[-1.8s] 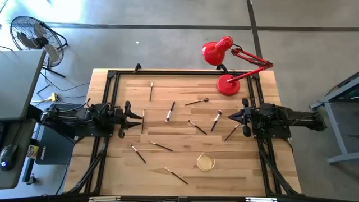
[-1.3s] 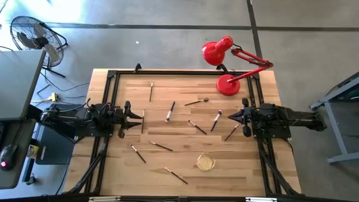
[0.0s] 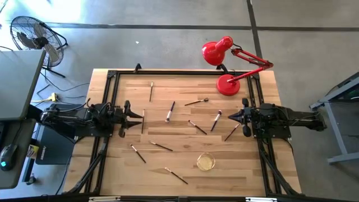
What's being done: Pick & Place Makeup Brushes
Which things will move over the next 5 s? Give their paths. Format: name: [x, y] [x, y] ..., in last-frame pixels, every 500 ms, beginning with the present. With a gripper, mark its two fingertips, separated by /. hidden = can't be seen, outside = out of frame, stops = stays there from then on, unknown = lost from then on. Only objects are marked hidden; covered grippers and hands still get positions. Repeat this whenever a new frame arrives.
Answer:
robot's left gripper: [143, 118]/[142, 123] [143, 113]/[143, 117] [142, 104]/[144, 108] [142, 95]/[144, 98] [143, 100]/[146, 103] [148, 105]/[151, 108] [152, 105]/[155, 108] [161, 103]/[164, 106] [168, 105]/[170, 108] [170, 107]/[174, 112] [167, 108]/[174, 113]

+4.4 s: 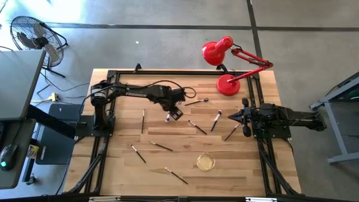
thick makeup brush with silver ferrule: [171, 112] [171, 112] [171, 112] [171, 112] [169, 110] [170, 109] [169, 108] [166, 108] [164, 107] [167, 106] [169, 104]
robot's left gripper: [170, 108]/[174, 112] [167, 108]/[174, 113] [165, 111]/[172, 116] [166, 115]/[171, 118] [165, 116]/[167, 117] [166, 114]/[167, 115] [167, 109]/[167, 110] [164, 106]/[165, 107] [161, 110]/[161, 111] [163, 107]/[164, 108] [164, 105]/[165, 106]
robot's right gripper: [228, 117]/[228, 117] [228, 117]/[228, 117] [228, 117]/[228, 117] [228, 117]/[228, 117] [228, 117]/[228, 117] [228, 117]/[228, 117] [228, 117]/[228, 117] [228, 116]/[228, 116] [228, 105]/[228, 105] [200, 108]/[200, 108] [190, 110]/[190, 109]

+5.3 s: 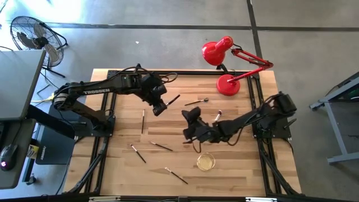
thick makeup brush with silver ferrule: [170, 103] [172, 106] [173, 106] [174, 106] [176, 108] [177, 109] [182, 107] [191, 107] [200, 106] [210, 114] [210, 138]
robot's left gripper: [166, 107]/[166, 108] [168, 110]/[168, 111] [169, 110]/[170, 111] [171, 111]/[171, 111] [173, 113]/[173, 113] [174, 113]/[174, 114] [174, 108]/[175, 110] [172, 97]/[174, 102] [151, 97]/[155, 101] [149, 109]/[153, 114] [149, 110]/[152, 115]
robot's right gripper: [182, 113]/[182, 111] [177, 111]/[176, 110] [176, 108]/[176, 106] [176, 107]/[175, 105] [176, 106]/[175, 105] [177, 105]/[176, 104] [178, 105]/[177, 104] [181, 104]/[180, 103] [197, 104]/[198, 103] [207, 118]/[208, 116] [209, 141]/[209, 140]

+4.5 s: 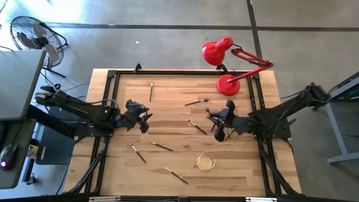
thick makeup brush with silver ferrule: [210, 114] [210, 138] [206, 153] [204, 159] [204, 161] stops
robot's left gripper: [149, 109]/[153, 114] [149, 110]/[152, 115] [149, 111]/[153, 116] [150, 112]/[153, 117] [150, 112]/[153, 117] [150, 113]/[153, 117] [150, 113]/[153, 118] [151, 116]/[153, 121] stops
robot's right gripper: [207, 118]/[208, 116] [209, 141]/[209, 140] [201, 155]/[201, 153] [202, 156]/[202, 154] [202, 154]/[203, 153] [201, 140]/[201, 140] [195, 112]/[195, 112] [190, 111]/[190, 111] [190, 120]/[192, 117] [191, 125]/[193, 121] [191, 125]/[193, 122]

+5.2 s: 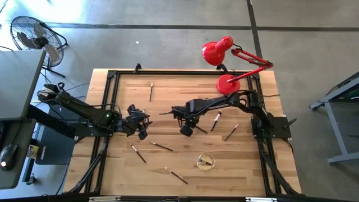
thin black makeup brush: [197, 127] [200, 127] [195, 122] [194, 124] [193, 126] [193, 126] [193, 126] [193, 127] [195, 126] [200, 122] [207, 127]
robot's right gripper: [191, 127]/[192, 126] [193, 124]/[193, 124] [195, 115]/[195, 115] [195, 117]/[195, 117] [184, 122]/[184, 121] [183, 124]/[184, 120] [181, 124]/[182, 121] [184, 126]/[185, 123] [181, 126]/[182, 126] [182, 117]/[182, 117] [202, 112]/[202, 112]

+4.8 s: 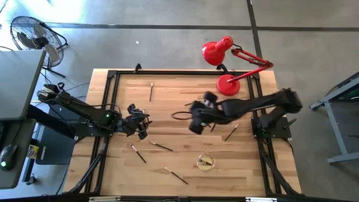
thin black makeup brush: [204, 121] [211, 136] [206, 155] [207, 156] [207, 157] [207, 158] [206, 159] stops
robot's left gripper: [150, 116]/[152, 121] [150, 116]/[153, 121] [150, 116]/[153, 121] [150, 116]/[153, 122] [150, 116]/[153, 122] [151, 116]/[154, 122] [151, 117]/[154, 122] [151, 117]/[154, 122] [151, 118]/[154, 123] [149, 127]/[149, 133] [146, 123]/[148, 127]
robot's right gripper: [193, 110]/[193, 110] [208, 127]/[208, 127] [203, 146]/[203, 146] [201, 149]/[201, 149] [204, 147]/[204, 147] [204, 151]/[204, 151] [203, 154]/[204, 151] [208, 142]/[210, 138] [218, 124]/[218, 124] [217, 117]/[217, 117] [215, 113]/[215, 113]

